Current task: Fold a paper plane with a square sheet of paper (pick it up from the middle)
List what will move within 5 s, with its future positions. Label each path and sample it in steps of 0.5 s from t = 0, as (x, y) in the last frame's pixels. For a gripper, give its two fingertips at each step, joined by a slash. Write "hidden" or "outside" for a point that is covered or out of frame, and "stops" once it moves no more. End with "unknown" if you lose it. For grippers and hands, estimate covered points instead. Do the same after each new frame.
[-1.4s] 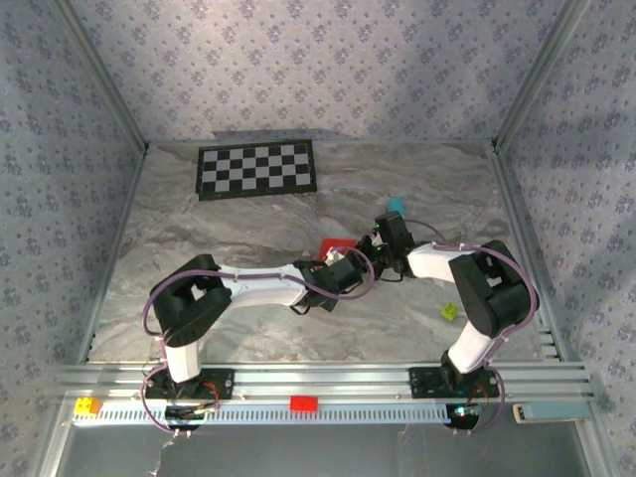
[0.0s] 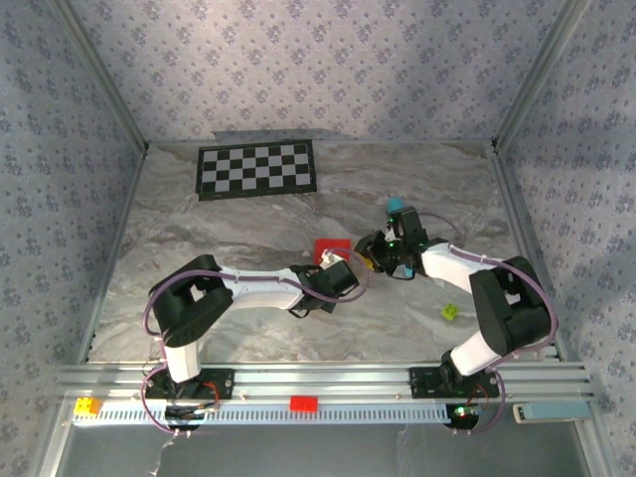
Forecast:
robot's right gripper: (355, 252)/(361, 259) (362, 257)/(368, 263) (358, 251)/(362, 254) (345, 257)/(348, 258) (335, 261)/(336, 262) (323, 266)/(324, 266) (328, 266)/(328, 266) (325, 268)/(325, 268) stops

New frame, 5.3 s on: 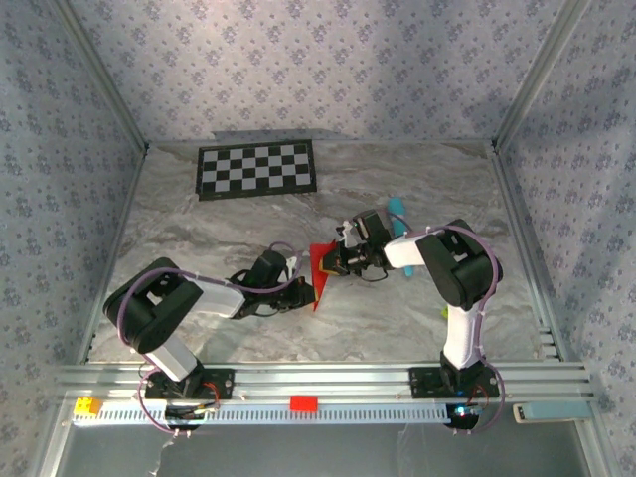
robot's left gripper: (317, 298)/(317, 298) (318, 299)/(318, 299) (318, 301)/(318, 301) (317, 304)/(317, 304) (317, 305)/(317, 305) (316, 306)/(317, 306) (315, 309)/(317, 308) (308, 313)/(312, 312) (326, 282)/(326, 282) (324, 293)/(324, 293) (323, 299)/(323, 299)

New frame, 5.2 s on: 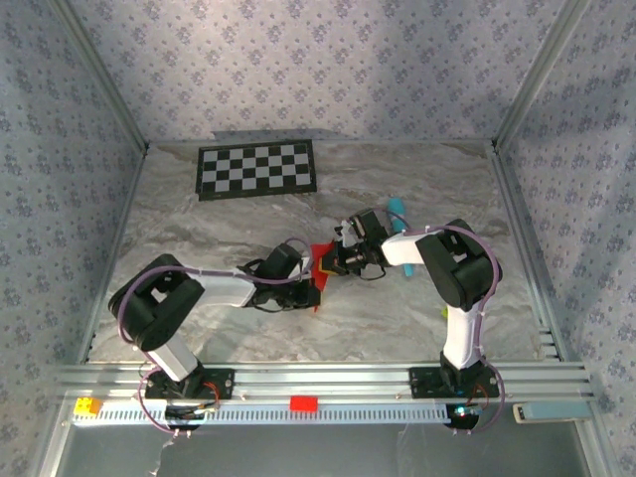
robot's left gripper: (320, 304)/(320, 304) (312, 320)/(312, 320) (317, 278)/(317, 278) (322, 279)/(322, 279) (323, 281)/(323, 281) (323, 289)/(323, 289) stops
robot's right gripper: (321, 269)/(321, 269) (321, 269)/(321, 269) (320, 269)/(320, 269) (320, 268)/(320, 269) (320, 268)/(320, 268) (333, 257)/(334, 257) (322, 269)/(322, 269) (327, 271)/(328, 271) (344, 251)/(344, 251) (341, 241)/(342, 241) (334, 264)/(334, 264)

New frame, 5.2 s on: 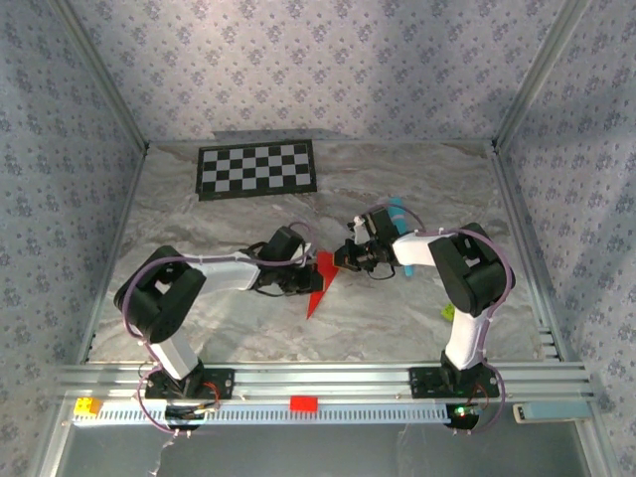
robot's left gripper: (323, 289)/(323, 289) (332, 286)/(335, 286) (320, 302)/(323, 302) (303, 318)/(304, 318) (300, 291)/(301, 291) (319, 276)/(320, 276) (324, 283)/(324, 282) (324, 283)/(324, 283) (319, 278)/(324, 276) (311, 280)/(316, 278) (310, 287)/(314, 285)
robot's right gripper: (334, 263)/(334, 263) (334, 263)/(334, 263) (334, 263)/(335, 263) (334, 263)/(335, 263) (334, 263)/(334, 263) (334, 263)/(334, 263) (334, 263)/(334, 263) (346, 250)/(346, 250) (347, 255)/(349, 255) (341, 270)/(342, 271) (341, 272)/(342, 273)

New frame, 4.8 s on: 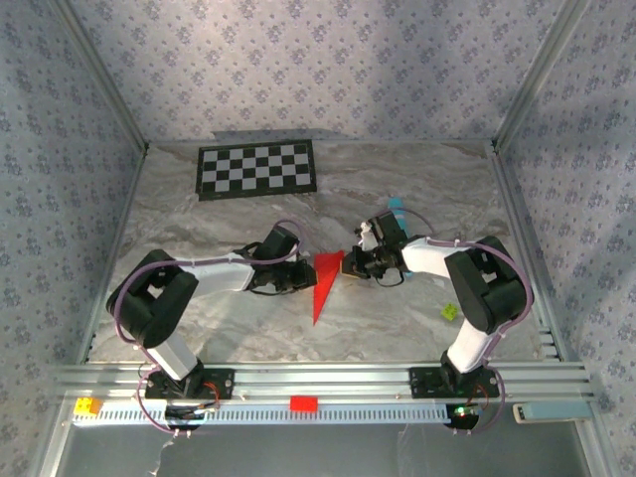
red folded paper: (325, 279) (325, 279) (325, 279) (326, 279) (326, 279) (326, 279) (317, 279) (307, 279) (296, 278) stops
robot's left gripper: (311, 284)/(315, 283) (306, 289)/(311, 288) (308, 293)/(314, 291) (316, 291)/(322, 289) (319, 293)/(324, 291) (324, 292)/(324, 292) (306, 277)/(306, 277) (292, 289)/(293, 289) (293, 288)/(294, 288) (294, 288)/(298, 289) (295, 291)/(300, 291)

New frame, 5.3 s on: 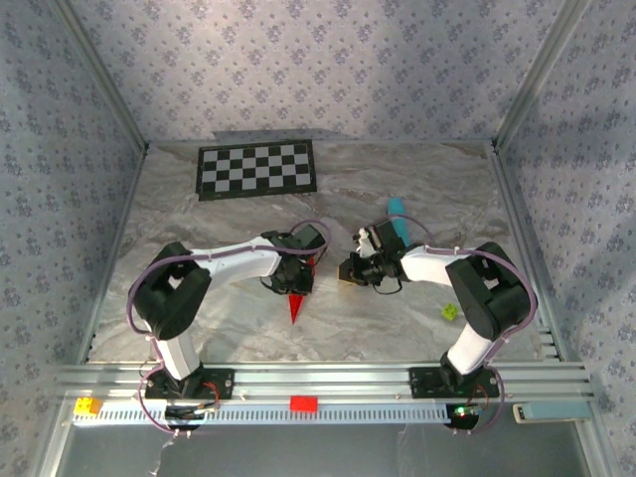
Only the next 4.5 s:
red folded paper: (299, 279) (300, 280) (305, 277) (307, 270) (305, 267) stops
robot's left gripper: (296, 291)/(301, 291) (295, 292)/(300, 292) (296, 289)/(305, 289) (299, 279)/(310, 278) (296, 279)/(309, 277) (294, 269)/(309, 267) (238, 242)/(274, 236) (162, 243)/(198, 232) (172, 235)/(206, 229) (180, 233)/(213, 228)
robot's right gripper: (338, 277)/(340, 277) (339, 277)/(341, 278) (339, 270)/(341, 271) (347, 262)/(349, 263) (351, 257)/(354, 258) (358, 253)/(362, 254) (417, 218)/(441, 223) (431, 231)/(453, 232) (422, 232)/(455, 232) (422, 231)/(456, 231)

